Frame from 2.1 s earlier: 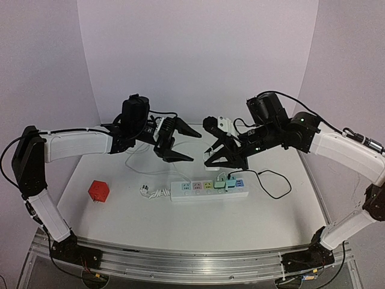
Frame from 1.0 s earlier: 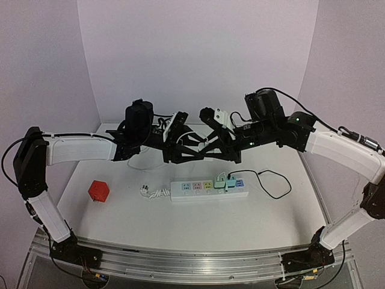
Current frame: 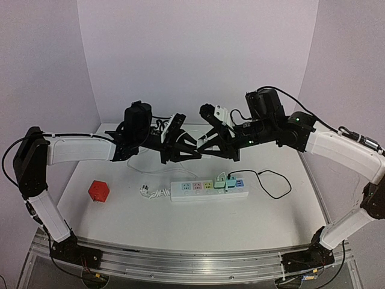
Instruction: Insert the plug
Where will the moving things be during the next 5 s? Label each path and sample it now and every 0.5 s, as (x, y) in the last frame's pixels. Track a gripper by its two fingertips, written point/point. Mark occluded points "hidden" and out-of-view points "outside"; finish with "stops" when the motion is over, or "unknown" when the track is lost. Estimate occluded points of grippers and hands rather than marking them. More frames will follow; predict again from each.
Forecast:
white charger plug: (204, 148) (203, 147) (203, 147) (200, 151) (200, 154) (199, 156) (199, 156) (199, 156) (208, 159) (230, 138) (198, 164)
robot's left gripper: (203, 148)/(201, 155) (202, 147)/(200, 154) (202, 147)/(200, 154) (198, 151)/(197, 157) (197, 154)/(196, 161) (197, 156)/(196, 162) (197, 156)/(196, 162) (197, 151)/(195, 168) (174, 147)/(174, 170) (160, 150)/(163, 169) (165, 176)/(165, 195)
robot's right gripper: (198, 149)/(199, 144) (197, 148)/(198, 143) (194, 156)/(199, 138) (201, 158)/(209, 134) (201, 154)/(203, 142) (199, 156)/(200, 145) (200, 155)/(200, 152) (199, 154)/(200, 150) (205, 162)/(205, 158) (236, 131)/(239, 131) (195, 163)/(197, 161)

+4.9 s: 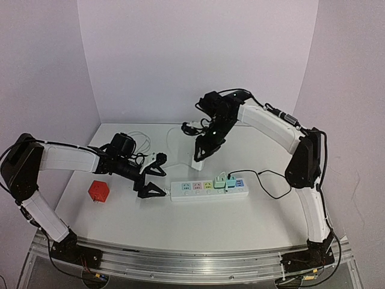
white charger plug: (197, 162) (203, 174) (205, 177) (207, 180) stops
robot's right gripper: (198, 158)/(201, 157) (203, 173)/(204, 170) (206, 179)/(207, 176) (207, 180)/(208, 177) (207, 179)/(207, 176) (206, 180)/(207, 177) (205, 180)/(205, 177) (205, 181)/(205, 178) (208, 182)/(208, 178) stops

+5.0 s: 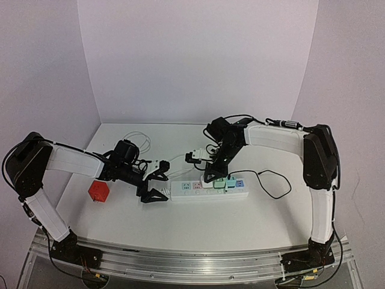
red cube adapter: (99, 191) (99, 191) (99, 191) (99, 191) (99, 191) (99, 191) (99, 191) (100, 191) (126, 171) (153, 154) (154, 152)
robot's left gripper: (167, 179)/(167, 199) (167, 179)/(167, 199) (167, 179)/(167, 198) (167, 178)/(167, 198) (165, 175)/(165, 195) (115, 149)/(127, 163) (90, 177)/(107, 185) (98, 186)/(106, 190) (124, 154)/(129, 167) (152, 145)/(154, 163) (154, 145)/(157, 163)
robot's right gripper: (208, 184)/(209, 181) (211, 183)/(211, 180) (210, 183)/(212, 177) (210, 184)/(215, 171) (205, 161)/(212, 143) (206, 147)/(218, 132) (205, 153)/(218, 141) (203, 156)/(217, 145) (191, 125)/(209, 126) (149, 142)/(168, 145) (148, 148)/(160, 149)

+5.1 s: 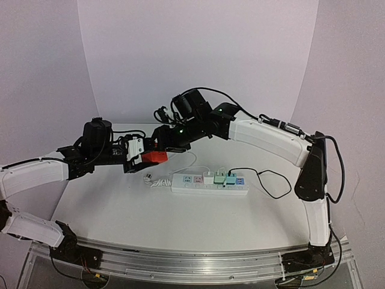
white charger plug: (208, 178) (208, 178) (208, 178) (208, 178) (208, 178) (208, 178) (208, 178) (209, 181) (210, 185) (213, 187) (215, 190)
red cube adapter: (154, 152) (156, 153) (160, 162) (188, 156) (202, 154) (210, 157) (202, 161) (204, 167) (200, 179) (201, 183) (202, 186)
white power strip: (210, 185) (210, 185) (210, 185) (210, 185) (210, 185) (210, 185) (210, 185) (210, 188) (211, 192) (214, 195) (215, 196)
robot's left gripper: (154, 145)/(157, 163) (156, 145)/(159, 163) (158, 140)/(162, 167) (158, 165)/(156, 181) (175, 183)/(166, 197) (182, 176)/(175, 191) (180, 173)/(175, 191) (180, 178)/(176, 193) (180, 185)/(175, 200) (181, 190)/(178, 204) (181, 190)/(178, 208)
robot's right gripper: (148, 148)/(161, 149) (149, 151)/(162, 152) (153, 156)/(166, 155) (185, 152)/(194, 150) (203, 150)/(208, 144) (208, 155)/(213, 148) (200, 156)/(205, 149) (199, 163)/(203, 155) (198, 186)/(199, 176) (197, 185)/(197, 174) (199, 189)/(200, 178)

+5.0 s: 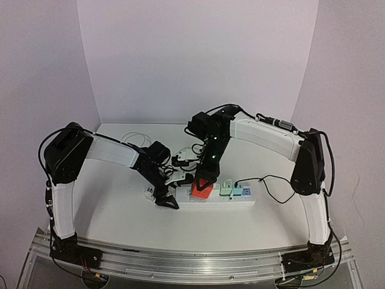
red cube adapter: (202, 187) (201, 189) (199, 190) (194, 191) stops
robot's left gripper: (180, 190)/(178, 208) (176, 192)/(170, 211) (170, 170)/(165, 188) (175, 165)/(174, 182) (185, 168)/(183, 184) (186, 164)/(187, 178) (185, 163)/(187, 177) stops
robot's right gripper: (199, 189)/(199, 178) (198, 190)/(198, 179) (197, 192)/(196, 180) (191, 194)/(189, 182) (192, 194)/(190, 182) (192, 193)/(190, 181) (193, 194)/(190, 182) (191, 196)/(189, 184) (192, 196)/(189, 184) (193, 195)/(190, 182) (195, 193)/(192, 180)

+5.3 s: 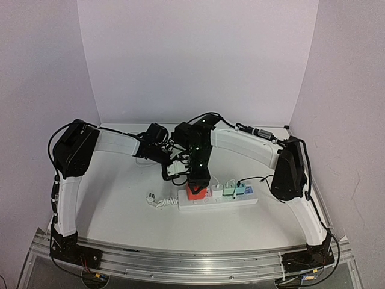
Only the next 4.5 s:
robot's left gripper: (183, 160)/(186, 173) (185, 156)/(189, 169) (184, 154)/(188, 168) (177, 153)/(182, 168) (173, 151)/(178, 167) (172, 150)/(176, 167) (169, 151)/(173, 168) (164, 160)/(167, 177) (163, 169)/(165, 185) (163, 173)/(164, 190)
robot's right gripper: (194, 194)/(192, 182) (192, 199)/(190, 188) (192, 198)/(191, 186) (192, 191)/(193, 181) (192, 190)/(193, 178) (192, 189)/(193, 175) (191, 188)/(192, 171) (183, 175)/(183, 156) (194, 160)/(200, 143) (245, 134)/(261, 131)

